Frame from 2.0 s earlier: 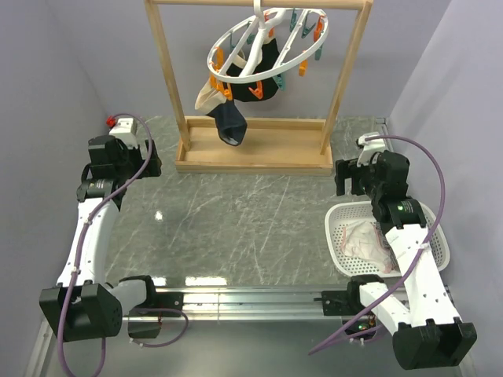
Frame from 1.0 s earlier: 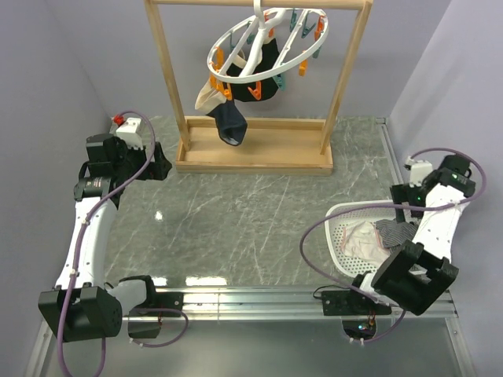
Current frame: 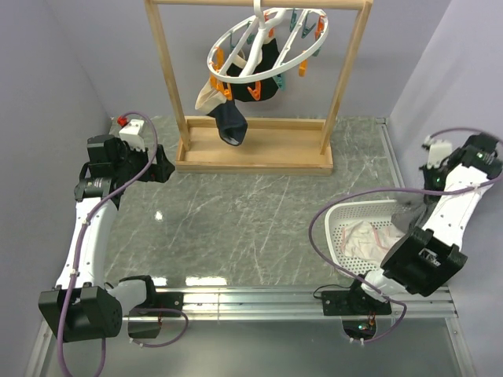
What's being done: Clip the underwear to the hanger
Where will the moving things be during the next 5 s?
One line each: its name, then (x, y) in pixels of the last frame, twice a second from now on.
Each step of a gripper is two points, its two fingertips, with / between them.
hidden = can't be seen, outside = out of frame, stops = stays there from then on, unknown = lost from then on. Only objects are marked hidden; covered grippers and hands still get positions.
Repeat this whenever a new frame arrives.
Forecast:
grey striped underwear: (417, 221) (357, 193) (306, 210) (290, 229) (290, 229) (287, 228) (261, 218) (247, 218) (246, 218) (246, 216) (245, 190)
robot's left gripper: (148, 163)/(173, 167) (139, 161)/(163, 160) (139, 160)/(160, 158) (146, 168)/(165, 167) (230, 196)/(242, 204) (261, 219)/(263, 220) (225, 207)/(225, 207) (203, 212)/(205, 213) (199, 210)/(209, 214) (203, 214)/(205, 214) (196, 177)/(196, 177)
robot's right gripper: (425, 201)/(425, 201) (373, 161)/(373, 161) (288, 181)/(288, 181) (240, 224)/(245, 200) (317, 199)/(334, 185) (333, 207)/(352, 196) (320, 199)/(334, 190) (297, 205)/(307, 201) (282, 224)/(290, 222) (281, 223)/(281, 223) (297, 180)/(297, 180)

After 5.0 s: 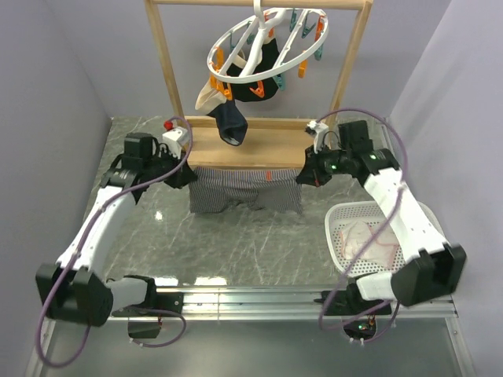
grey striped underwear: (245, 189) (248, 209) (248, 230) (248, 230) (251, 228) stops
robot's left gripper: (196, 177)/(196, 177) (190, 186)/(190, 186) (195, 198)/(206, 200) (204, 197)/(209, 197) (209, 193)/(216, 192) (185, 137)/(204, 146) (186, 111)/(201, 114) (207, 95)/(217, 95) (216, 88)/(223, 88) (220, 88)/(221, 88) (222, 88)/(222, 88)
robot's right gripper: (297, 180)/(297, 180) (308, 191)/(308, 191) (287, 200)/(296, 196) (281, 217)/(284, 215) (282, 214)/(293, 211) (286, 151)/(308, 138) (253, 152)/(273, 134) (242, 129)/(263, 110) (230, 120)/(250, 100) (224, 111)/(240, 92) (221, 104)/(232, 91)

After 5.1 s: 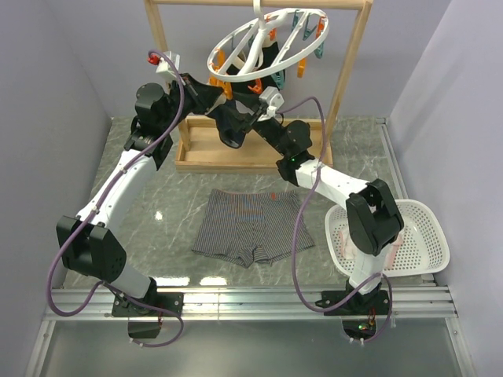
robot's left gripper: (222, 88)/(222, 88) (223, 90)/(223, 90) (216, 91)/(222, 91) (218, 93)/(227, 93) (220, 88)/(228, 88) (224, 84)/(231, 84) (226, 81)/(226, 81) stops
robot's right gripper: (220, 105)/(231, 93) (223, 97)/(228, 93) (225, 95)/(228, 92) (224, 95)/(227, 92) (224, 95)/(227, 92) (224, 95)/(227, 92) (224, 95)/(228, 92) (222, 142)/(232, 130) (221, 186)/(229, 176) (225, 202)/(235, 193) (224, 203)/(235, 192)

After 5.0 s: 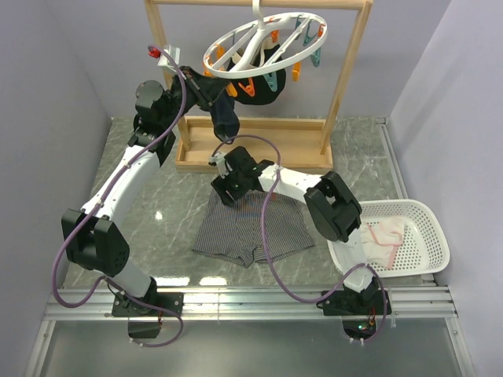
grey striped underwear: (252, 227) (252, 227) (252, 225) (252, 222) (250, 209) (250, 193) (248, 175) (248, 161) (250, 157) (255, 154) (257, 153)
robot's right gripper: (224, 203)/(235, 192) (222, 202)/(235, 190) (230, 198)/(232, 196) (237, 201)/(237, 201) (237, 168)/(237, 168) (242, 159)/(242, 159) (240, 139)/(240, 139) (244, 126)/(244, 126) (247, 118)/(247, 118) (250, 114)/(250, 114) (252, 113)/(252, 113)

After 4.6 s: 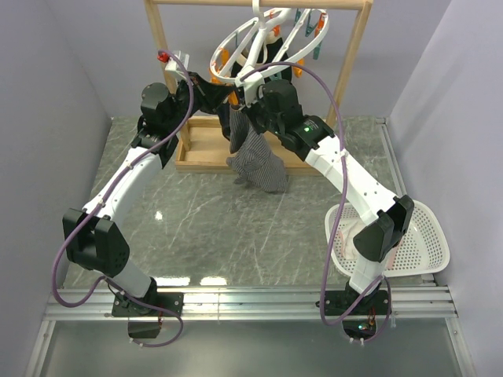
grey striped underwear: (256, 154) (258, 153) (257, 150) (257, 148) (256, 147) (254, 146) (252, 146) (245, 151) (240, 153) stops
robot's left gripper: (231, 87)/(231, 87) (231, 88)/(231, 88) (233, 89)/(234, 89) (233, 89)/(234, 89) (232, 87)/(236, 88) (232, 87)/(238, 88) (226, 85)/(237, 86) (203, 90)/(215, 90) (203, 118)/(216, 119) (229, 148)/(245, 153) (242, 158)/(261, 157)
robot's right gripper: (250, 114)/(250, 114) (253, 112)/(253, 112) (253, 105)/(253, 105) (253, 102)/(253, 102) (251, 100)/(251, 100) (251, 99)/(251, 99) (250, 99)/(250, 99) (242, 122)/(245, 120) (240, 146)/(251, 134) (272, 160)/(283, 157) (277, 151)/(286, 151)

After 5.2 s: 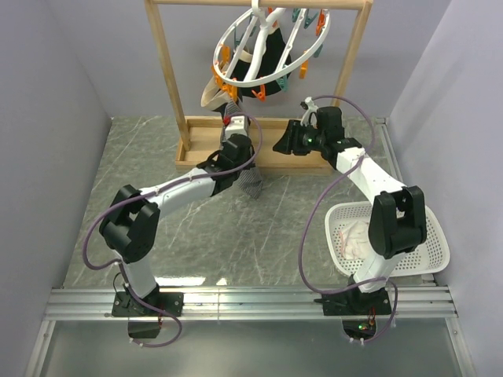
robot's left gripper: (247, 155)/(249, 154) (236, 155)/(236, 155) (245, 163)/(245, 163) (246, 164)/(246, 164) (241, 162)/(243, 163) (233, 153)/(243, 159) stops
robot's right gripper: (274, 148)/(282, 149) (263, 147)/(272, 151) (258, 150)/(260, 162) (243, 156)/(241, 169) (247, 158)/(245, 166) (244, 160)/(244, 162) (249, 151)/(249, 154) (260, 150)/(264, 161) (257, 139)/(257, 151) (247, 144)/(248, 156) (248, 152)/(248, 155)

